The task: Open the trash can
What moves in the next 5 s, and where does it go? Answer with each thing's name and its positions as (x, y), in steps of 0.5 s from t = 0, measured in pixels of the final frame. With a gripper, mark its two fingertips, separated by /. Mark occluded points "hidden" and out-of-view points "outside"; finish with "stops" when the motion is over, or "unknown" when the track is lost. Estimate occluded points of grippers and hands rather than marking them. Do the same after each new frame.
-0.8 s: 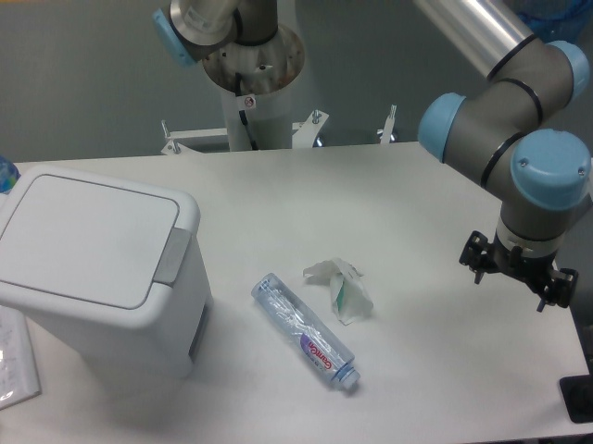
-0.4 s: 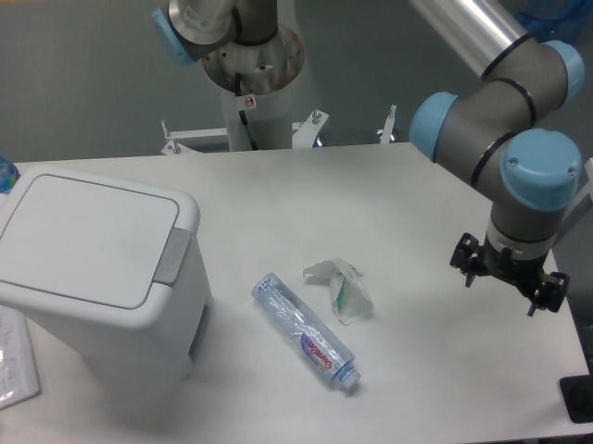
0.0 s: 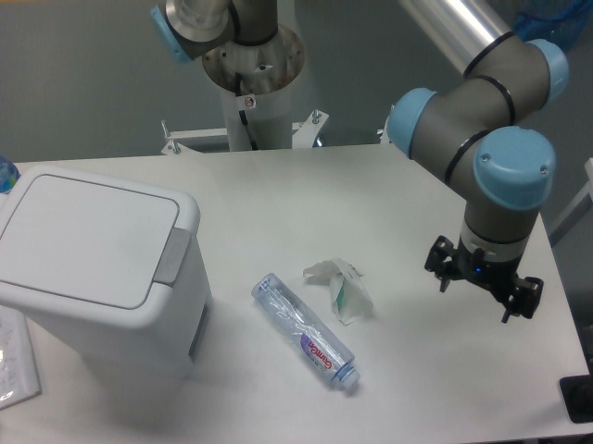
white trash can lid: (86, 240) (86, 240) (86, 240) (86, 240) (86, 240) (79, 232) (58, 208) (37, 187) (15, 192) stops
gripper: (511, 313)/(453, 285) (465, 329)/(402, 312) (390, 343)/(326, 330) (332, 325)/(266, 304) (270, 289)/(203, 262) (244, 284)/(179, 256) (242, 284)/(177, 257) (242, 290)/(177, 264) (241, 288)/(176, 261) (344, 293)/(270, 275) (480, 312)/(416, 295)

